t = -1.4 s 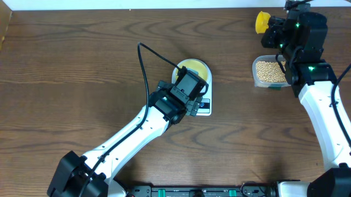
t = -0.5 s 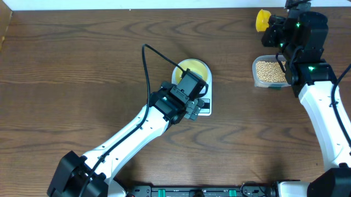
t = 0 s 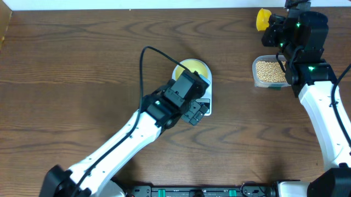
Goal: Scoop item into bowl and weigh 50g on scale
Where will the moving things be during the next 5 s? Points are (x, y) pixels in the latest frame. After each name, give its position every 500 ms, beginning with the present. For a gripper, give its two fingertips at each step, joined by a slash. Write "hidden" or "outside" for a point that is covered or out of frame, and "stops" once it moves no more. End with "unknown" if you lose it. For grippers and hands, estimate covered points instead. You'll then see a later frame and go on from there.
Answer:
yellow scoop: (265, 20) (266, 19) (267, 19) (268, 18) (269, 18) (269, 18) (269, 17) (269, 17) (268, 19) (264, 27) (260, 35)
robot's left gripper: (179, 89)/(201, 108) (179, 87)/(200, 109) (170, 81)/(191, 101) (167, 80)/(188, 100) (169, 81)/(188, 103) (157, 73)/(177, 93) (161, 74)/(181, 91) (165, 76)/(184, 93) (159, 76)/(179, 95) stops
robot's right gripper: (271, 17)/(271, 17) (272, 17)/(272, 17) (274, 16)/(274, 16) (274, 17)/(274, 17) (275, 16)/(275, 16) (275, 16)/(275, 16) (275, 15)/(275, 15) (275, 15)/(275, 15) (275, 15)/(275, 15) (275, 15)/(275, 15) (267, 27)/(267, 27)

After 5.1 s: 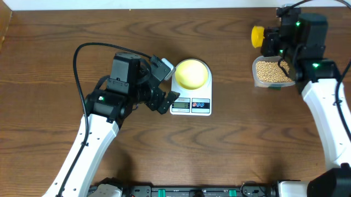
yellow scoop: (259, 37) (269, 45) (279, 54) (286, 61) (291, 65) (292, 68) (290, 70) (287, 71) (285, 72) stops
robot's right gripper: (266, 31)/(266, 31) (276, 29)/(276, 29) (296, 41)/(296, 41) (287, 51)/(287, 51) (295, 54)/(295, 54) (293, 54)/(293, 54) (292, 56)/(292, 56) (286, 60)/(286, 60) (283, 62)/(283, 62) (286, 63)/(286, 63) (287, 64)/(287, 64)

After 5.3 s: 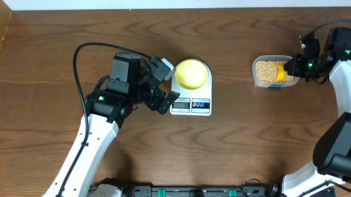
yellow scoop: (281, 72) (282, 72) (283, 72) (282, 72) (280, 72) (281, 72) (283, 72) (286, 70) (288, 67) (287, 62) (286, 55)
robot's right gripper: (285, 67)/(285, 67) (293, 68)/(293, 68) (292, 67)/(292, 67) (286, 72)/(286, 72) (285, 71)/(285, 71) (286, 73)/(286, 73) (292, 74)/(292, 74) (298, 73)/(298, 73) (302, 70)/(302, 70) (302, 67)/(302, 67) (304, 61)/(304, 61)

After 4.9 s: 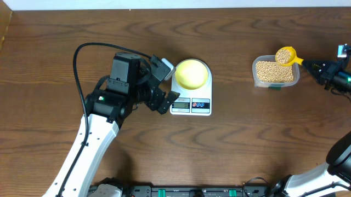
yellow scoop: (288, 57) (279, 49) (270, 41) (249, 41) (219, 47) (201, 54) (197, 58) (197, 60) (199, 64) stops
robot's right gripper: (304, 62)/(304, 62) (306, 57)/(306, 57) (284, 45)/(284, 45) (262, 43)/(262, 43) (232, 47)/(232, 47) (216, 53)/(216, 53) (210, 58)/(210, 58) (210, 58)/(210, 58) (209, 63)/(209, 63) stops

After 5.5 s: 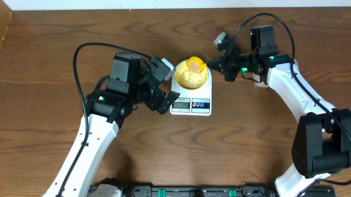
yellow scoop: (196, 65) (196, 63) (193, 63) (199, 59) (219, 47) (239, 34) (251, 27) hidden hidden hidden hidden
robot's right gripper: (207, 64)/(207, 64) (207, 64)/(207, 64) (203, 65)/(203, 65) (202, 67)/(202, 67) (208, 59)/(208, 59) (234, 37)/(234, 37) (263, 33)/(263, 33) (282, 44)/(282, 44) (289, 57)/(289, 57) (287, 63)/(287, 63) (284, 67)/(284, 67)

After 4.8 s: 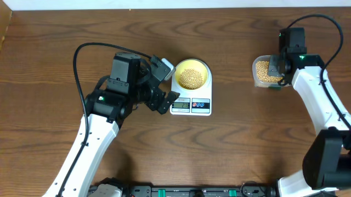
robot's right gripper: (284, 67)/(284, 67) (281, 68)/(281, 68) (274, 71)/(274, 71) (276, 71)/(276, 71) (273, 71)/(273, 71) (279, 71)/(279, 71) (286, 72)/(286, 72) (283, 71)/(283, 71) (273, 79)/(273, 79) stops

